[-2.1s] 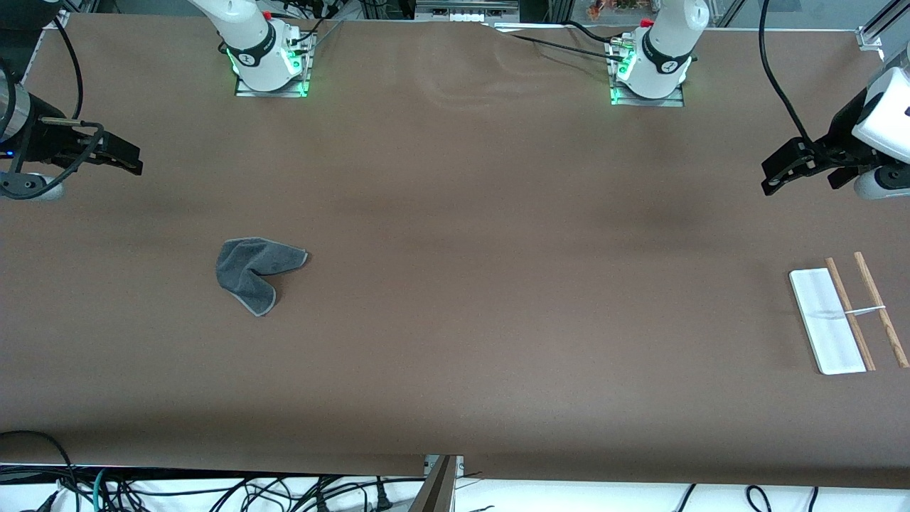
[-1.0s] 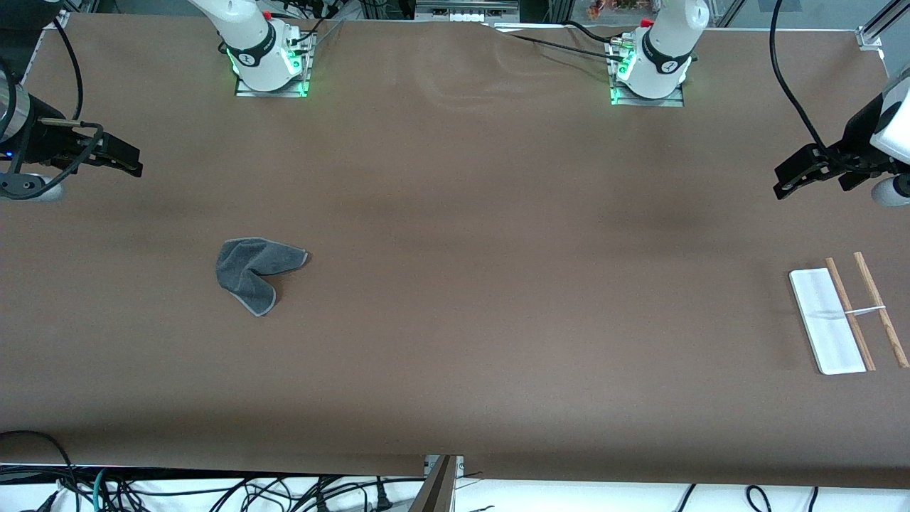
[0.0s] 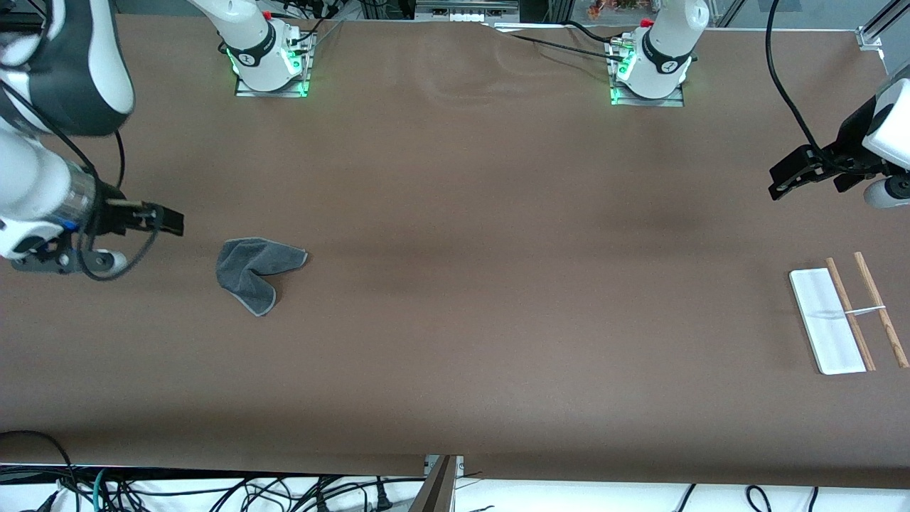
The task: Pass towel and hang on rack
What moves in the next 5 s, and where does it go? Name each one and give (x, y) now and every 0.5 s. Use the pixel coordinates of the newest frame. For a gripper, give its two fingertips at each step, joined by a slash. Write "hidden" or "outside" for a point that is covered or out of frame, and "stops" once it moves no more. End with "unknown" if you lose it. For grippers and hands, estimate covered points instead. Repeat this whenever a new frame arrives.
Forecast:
grey and pink towel: (256, 270) (256, 270) (256, 270) (256, 270) (256, 270) (256, 270) (256, 270) (270, 274) (311, 285) (402, 289) (470, 253)
robot's right gripper: (124, 229)/(177, 230) (168, 298)/(215, 282) (202, 325)/(234, 294) (219, 339)/(244, 304) (231, 338)/(252, 303) (238, 335)/(258, 302) (249, 325)/(258, 310) (262, 319)/(262, 319) (308, 305)/(309, 304) (397, 259)/(397, 259) (462, 221)/(462, 220)

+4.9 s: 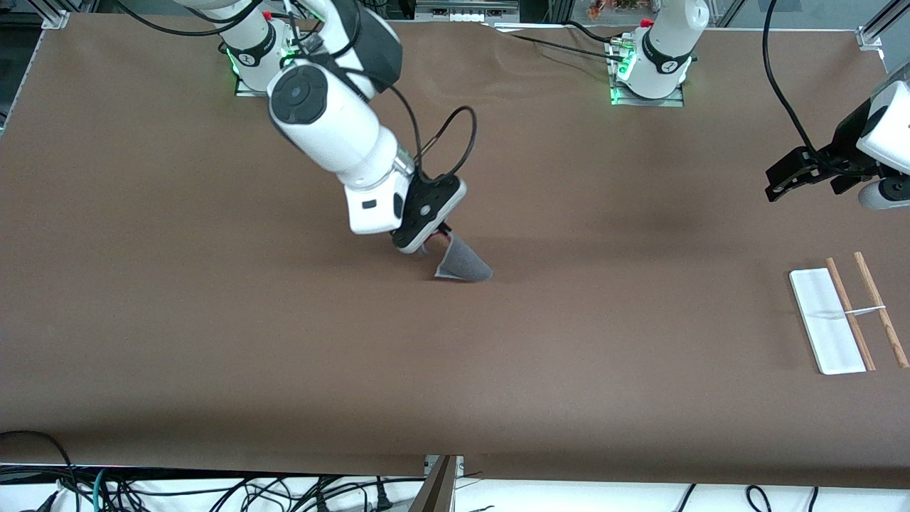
grey and pink towel: (461, 260) (494, 235) (517, 219) stops
robot's left gripper: (771, 195)/(831, 188) (770, 196)/(830, 189) (770, 197)/(830, 190) (749, 221)/(806, 216) (693, 248)/(745, 252) (653, 257)/(696, 275) (622, 250)/(653, 281) (585, 250)/(603, 287) (541, 247)/(554, 286) (527, 245)/(539, 284) (527, 260)/(532, 277)
robot's right gripper: (445, 232)/(446, 231) (504, 198)/(504, 197) (520, 185)/(520, 185) (529, 180)/(529, 179) stops

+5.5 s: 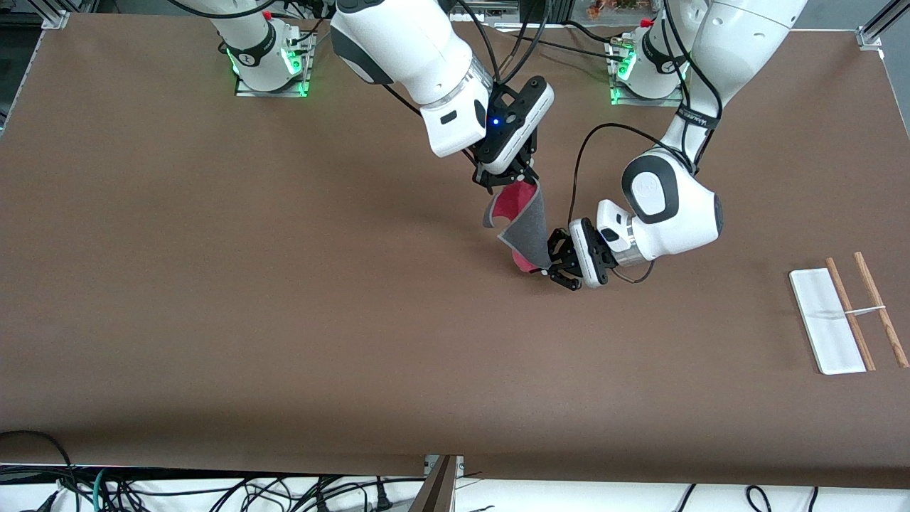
grey and pink towel: (520, 223) (523, 229) (555, 285) (610, 289) (705, 281) (782, 279) (830, 288) (851, 290) stops
robot's left gripper: (530, 270)/(531, 271) (539, 277)/(540, 278) (561, 284)/(562, 285) (651, 287)/(652, 288) (763, 275)/(763, 276) (843, 272)/(844, 273) (906, 286)/(907, 287) outside outside outside outside
robot's right gripper: (531, 183)/(532, 182) (530, 184)/(533, 180) (515, 199)/(541, 163) (474, 217)/(509, 174) (367, 251)/(410, 216) (249, 255)/(298, 231) (81, 240)/(141, 234) (22, 201)/(87, 202) (32, 176)/(95, 176) (38, 178)/(101, 178) (39, 178)/(102, 179)

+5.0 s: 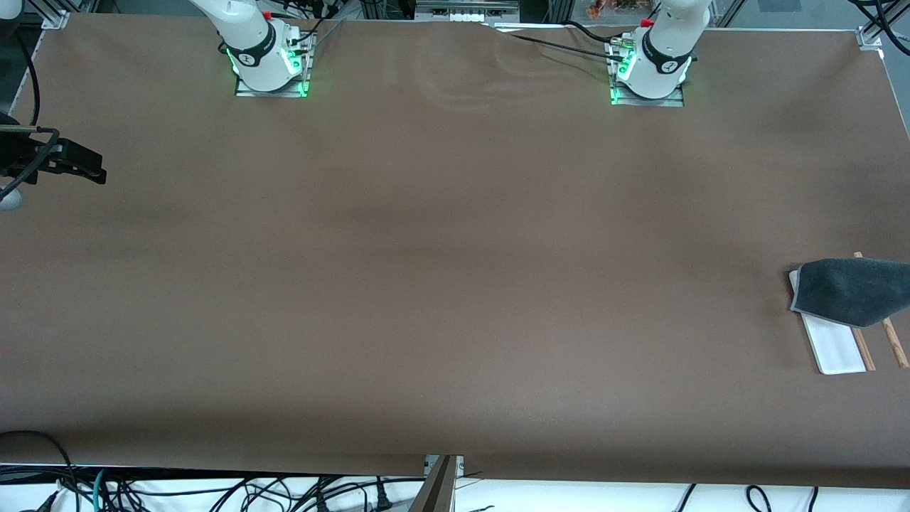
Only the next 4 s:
robot's left gripper: outside outside outside outside outside (847, 183)/outside (795, 178)/(854, 183) (785, 175)/(843, 177) (788, 177)/(845, 174)

